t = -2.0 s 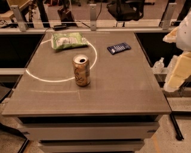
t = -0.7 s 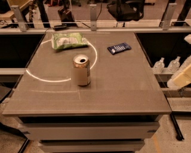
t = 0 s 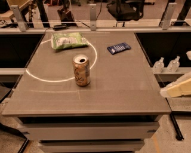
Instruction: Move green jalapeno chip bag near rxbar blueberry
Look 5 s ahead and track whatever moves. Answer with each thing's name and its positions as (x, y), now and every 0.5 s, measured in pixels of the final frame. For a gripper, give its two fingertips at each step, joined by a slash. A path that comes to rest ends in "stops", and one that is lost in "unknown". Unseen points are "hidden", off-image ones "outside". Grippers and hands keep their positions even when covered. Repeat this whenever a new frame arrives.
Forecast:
robot gripper: (161, 93)/(187, 54) (150, 95)/(176, 61) (146, 93)/(174, 60) (134, 86)/(164, 58) (122, 79)/(153, 53) (110, 75)/(143, 52) (93, 73)/(127, 52) (93, 73)/(127, 52) (92, 70)/(127, 51) (91, 66)/(126, 49) (84, 61)/(120, 45)

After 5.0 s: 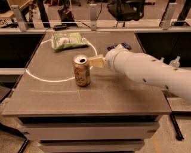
green jalapeno chip bag: (69, 41) (69, 41) (69, 41) (69, 41) (69, 41) (69, 41) (69, 41) (69, 41) (70, 39) (69, 37) (66, 36)
gold soda can: (81, 71) (81, 71) (80, 71) (76, 71) (72, 71) (69, 71) (67, 71) (58, 80) (52, 92) (53, 97) (51, 96)
robot gripper: (84, 61)/(120, 45) (74, 57)/(108, 42) (63, 53)/(97, 39) (56, 52)/(90, 38) (51, 52)/(85, 38) (50, 52)/(84, 38) (49, 50)/(84, 37) (51, 48)/(84, 36) (53, 48)/(84, 37) (55, 48)/(82, 38) (61, 46)/(79, 39)

